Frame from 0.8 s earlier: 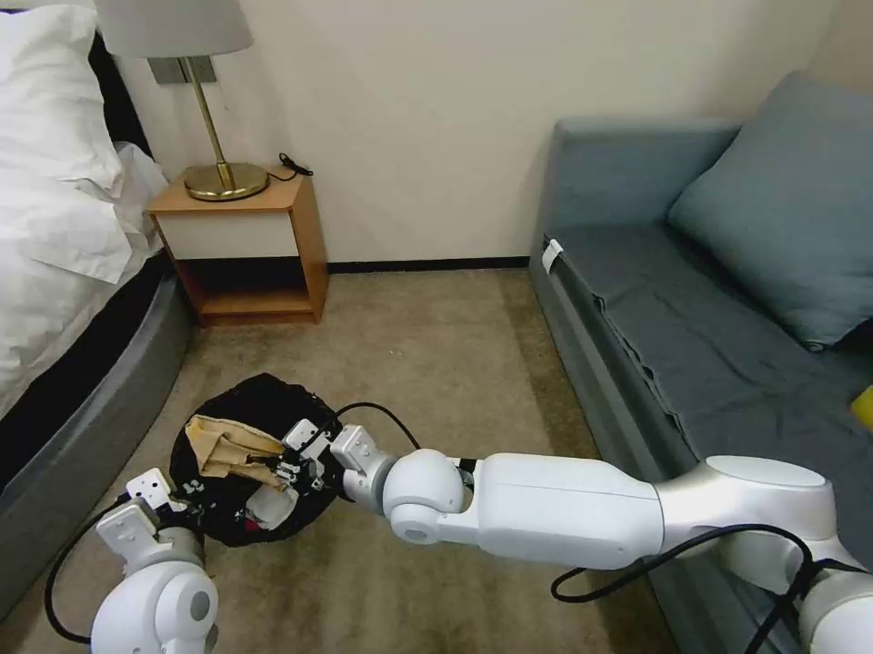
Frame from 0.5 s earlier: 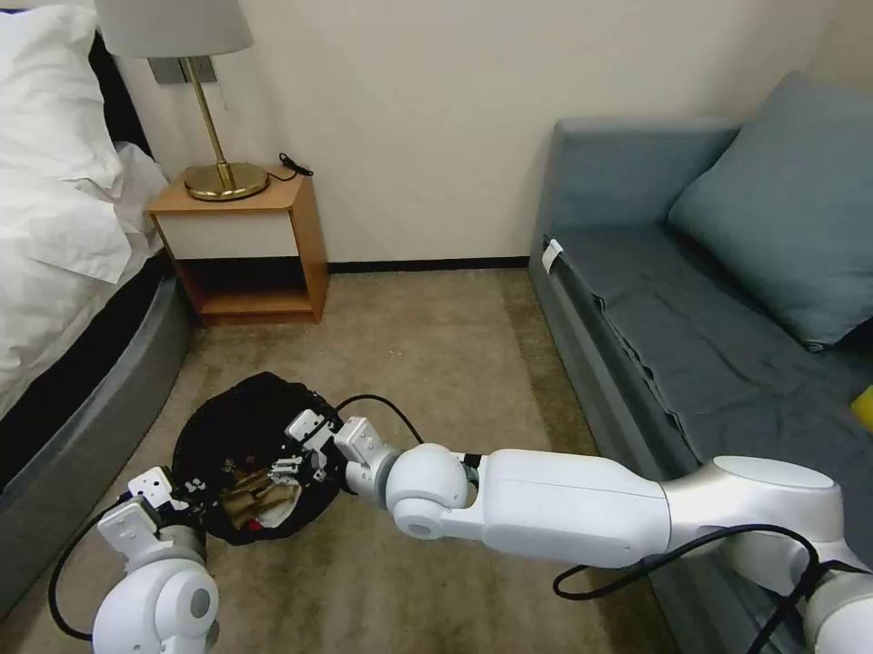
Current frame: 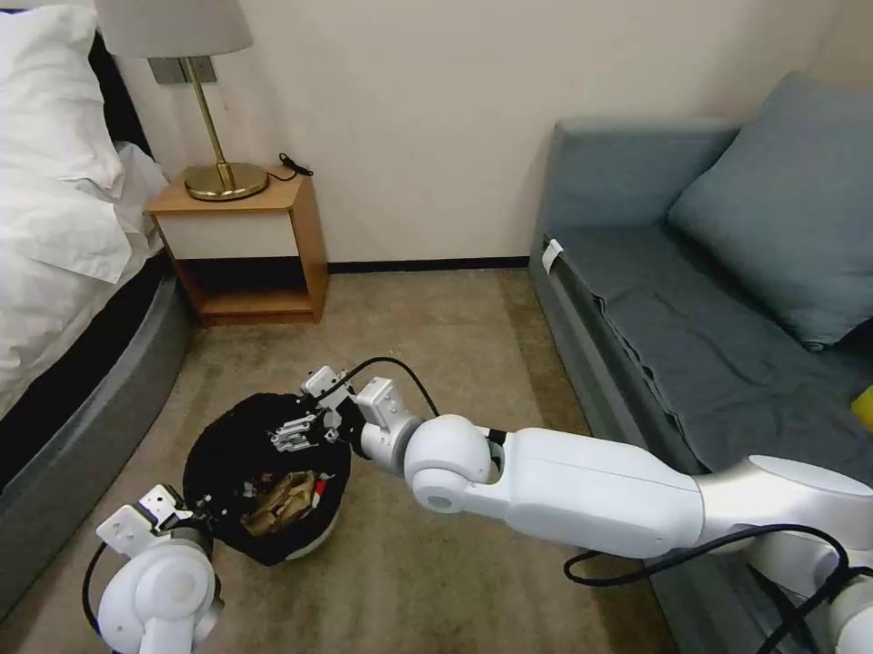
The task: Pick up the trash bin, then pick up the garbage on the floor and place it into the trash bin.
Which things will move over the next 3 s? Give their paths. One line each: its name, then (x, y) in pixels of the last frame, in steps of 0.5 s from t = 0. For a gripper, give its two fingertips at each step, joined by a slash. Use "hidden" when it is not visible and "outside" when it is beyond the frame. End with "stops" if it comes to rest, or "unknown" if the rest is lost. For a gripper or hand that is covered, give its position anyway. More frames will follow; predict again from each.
robot's left gripper: (206, 505)/(208, 503) (215, 520)/(217, 518) (184, 516)/(210, 495) (165, 432)/(230, 418) (196, 418)/(263, 411) (218, 425)/(285, 419) (219, 425)/(286, 420)
robot's right gripper: (315, 376)/(264, 421) (339, 372)/(290, 415) (343, 371)/(294, 412) (407, 319)/(353, 343) (611, 266)/(538, 278) (668, 348)/(586, 342) (639, 368)/(562, 363)

